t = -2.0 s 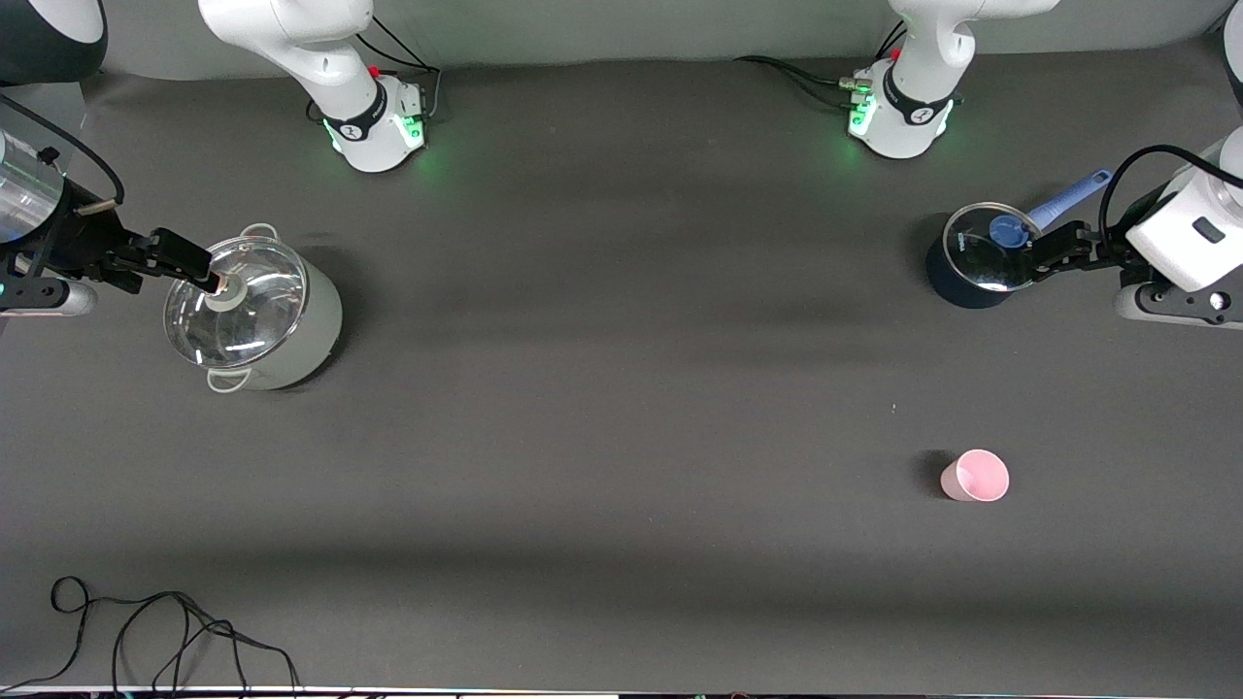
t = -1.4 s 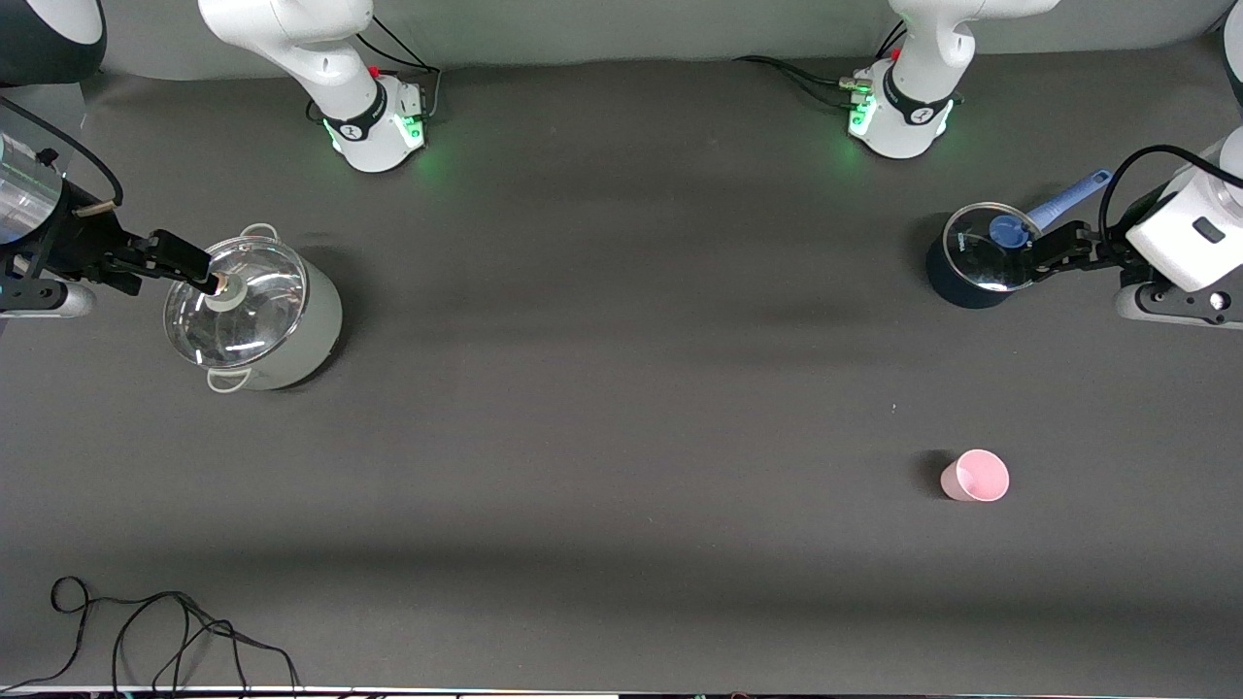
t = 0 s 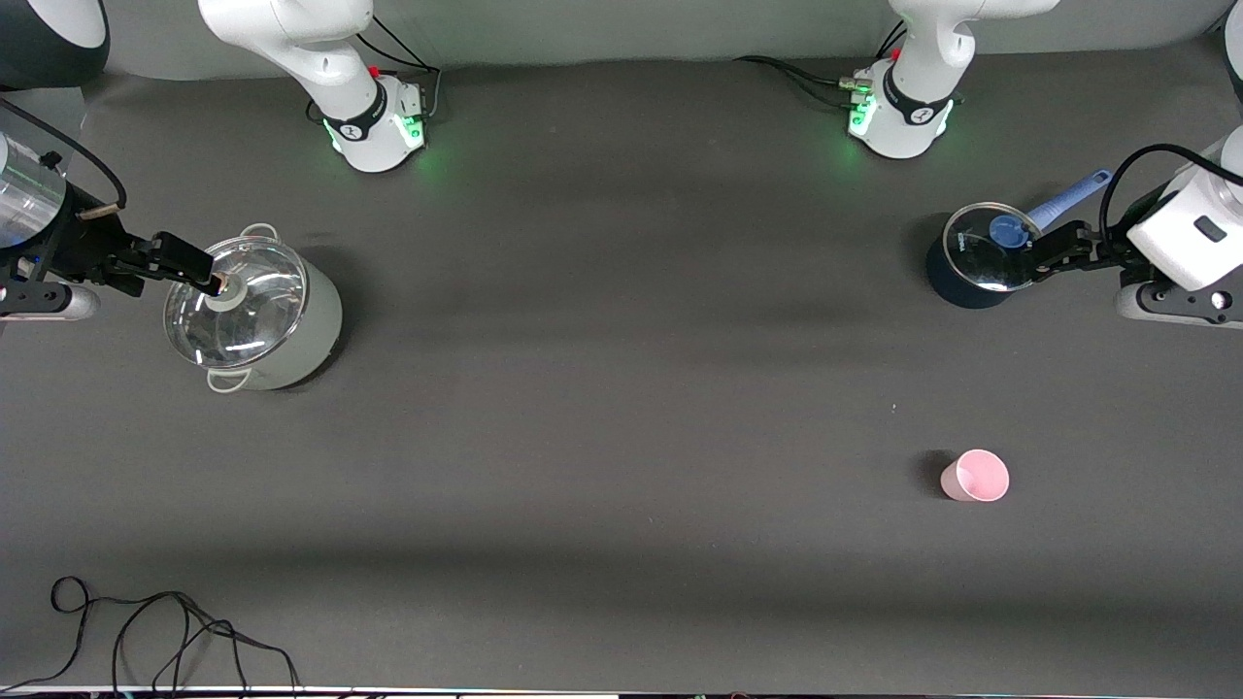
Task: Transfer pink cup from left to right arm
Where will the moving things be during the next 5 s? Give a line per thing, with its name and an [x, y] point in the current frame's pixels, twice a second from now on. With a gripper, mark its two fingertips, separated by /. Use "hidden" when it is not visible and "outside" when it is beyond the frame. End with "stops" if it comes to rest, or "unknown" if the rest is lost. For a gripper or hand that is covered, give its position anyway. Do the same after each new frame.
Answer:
pink cup: [975, 476] [975, 476] [975, 476] [975, 476] [975, 476] [975, 476] [975, 476] [976, 477] [969, 483] [947, 493] [842, 456]
robot's left gripper: [1038, 274]/[1120, 281] [1106, 272]/[1187, 296] [1136, 342]/[1197, 392] [1124, 393]/[1159, 450] [1063, 417]/[1092, 470] [1025, 428]/[1058, 477] [979, 447]/[1011, 494] [951, 462]/[985, 509] [945, 478]/[969, 510] [928, 483]/[953, 516] [814, 457]/[843, 490]

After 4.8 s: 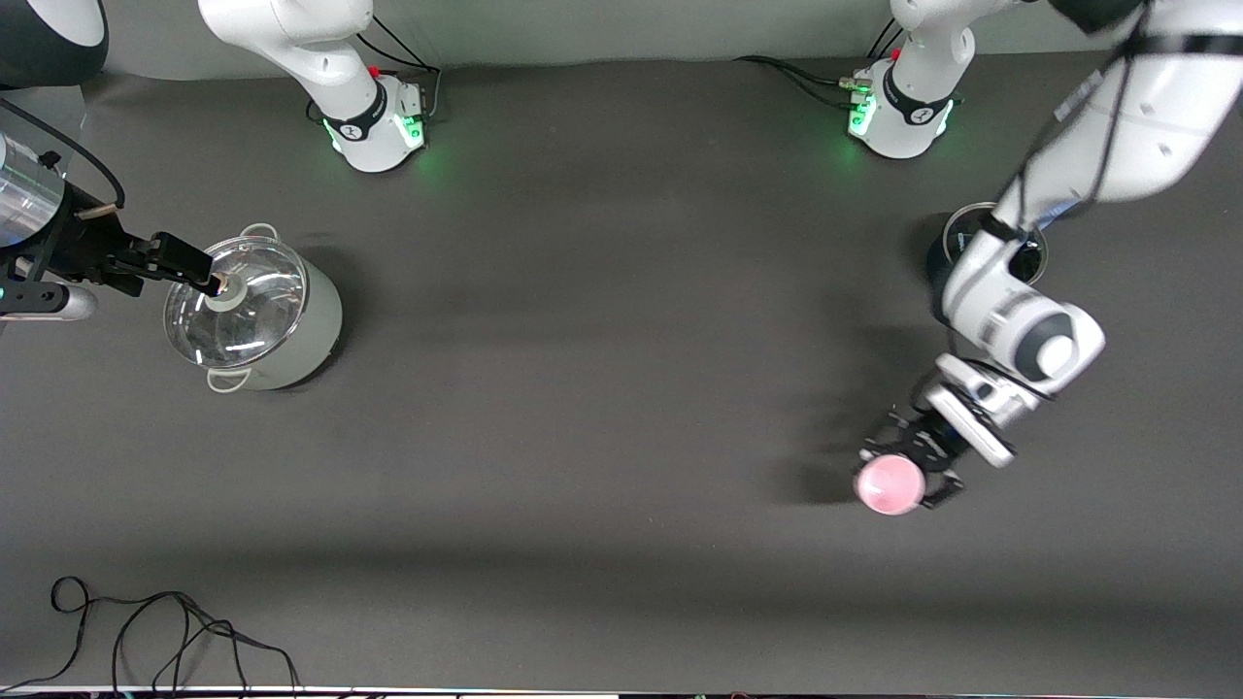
pink cup: [889, 483] [743, 394] [652, 310] [629, 290] [623, 285] [626, 288] [628, 290] [629, 291] [625, 288] [619, 284] [576, 292]
robot's left gripper: [856, 479]/[885, 511] [712, 387]/[741, 421] [630, 310]/[660, 348] [598, 283]/[629, 322] [599, 286]/[631, 325] [602, 289]/[634, 328] [603, 289]/[635, 328] [604, 290]/[636, 329] [604, 289]/[636, 328] [599, 284]/[630, 322] [605, 279]/[652, 335]
robot's right gripper: [143, 289]/[214, 290] [143, 290]/[213, 290] [153, 283]/[217, 294] [269, 247]/[312, 285] [473, 230]/[507, 286] [557, 242]/[589, 302] [574, 235]/[617, 286] [567, 241]/[619, 283] [587, 261]/[612, 281] [599, 271]/[603, 274] [569, 282]/[572, 284]

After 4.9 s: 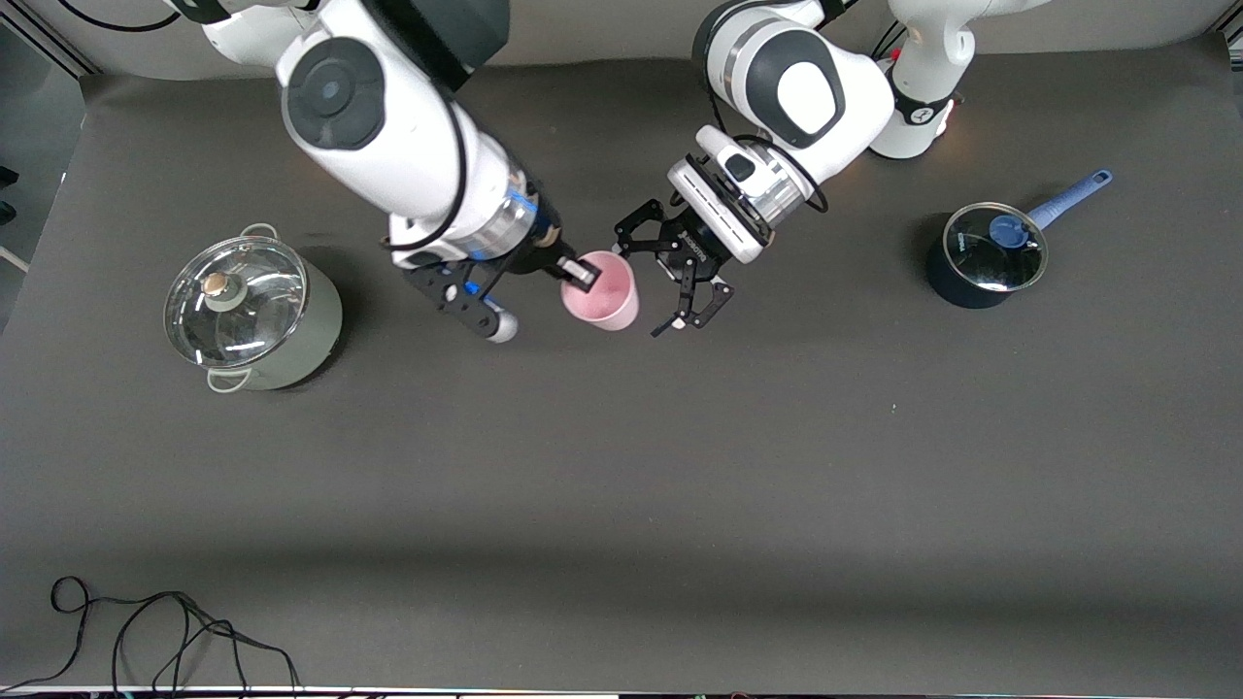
pink cup: [600, 291] [449, 295] [298, 299] [305, 332] [321, 367] [334, 390] [340, 400] stops
robot's left gripper: [604, 278]/[651, 334] [638, 315]/[688, 365] [715, 376]/[770, 416] [742, 407]/[800, 451] [788, 456]/[840, 513] [845, 446]/[886, 512] [891, 398]/[934, 453] stops
robot's right gripper: [580, 279]/[582, 280] [452, 293]/[455, 294] [264, 294]/[268, 295] [287, 337]/[290, 338] [299, 369]/[302, 369] [319, 394]/[322, 394] [312, 402]/[323, 402] [217, 349]/[272, 346] [96, 265]/[169, 262] [104, 272]/[177, 269] [110, 269]/[182, 273]

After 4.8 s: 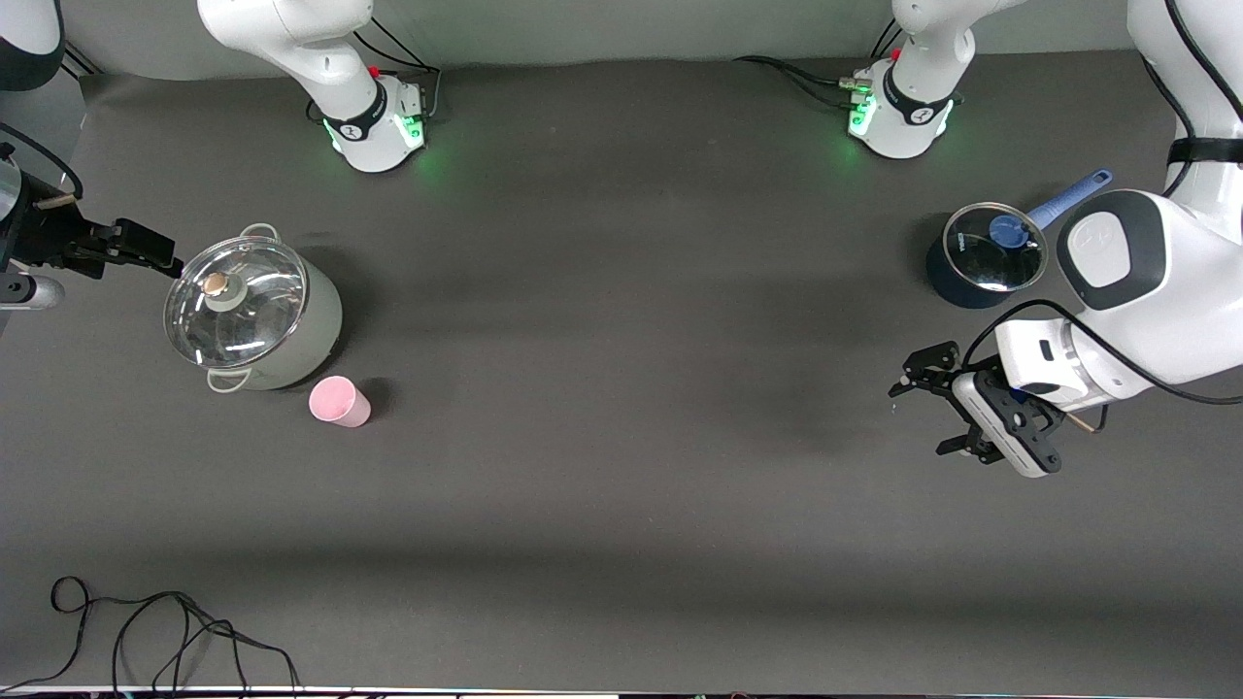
robot's left gripper: [893, 394]/[937, 447] [895, 392]/[939, 444] [895, 392]/[939, 444] [904, 378]/[951, 420] [903, 376]/[951, 417] [903, 376]/[951, 417] [901, 374]/[949, 409] [961, 366]/[1013, 377] [1033, 323]/[1103, 330] [1044, 288]/[1121, 294] [1022, 285]/[1100, 291]

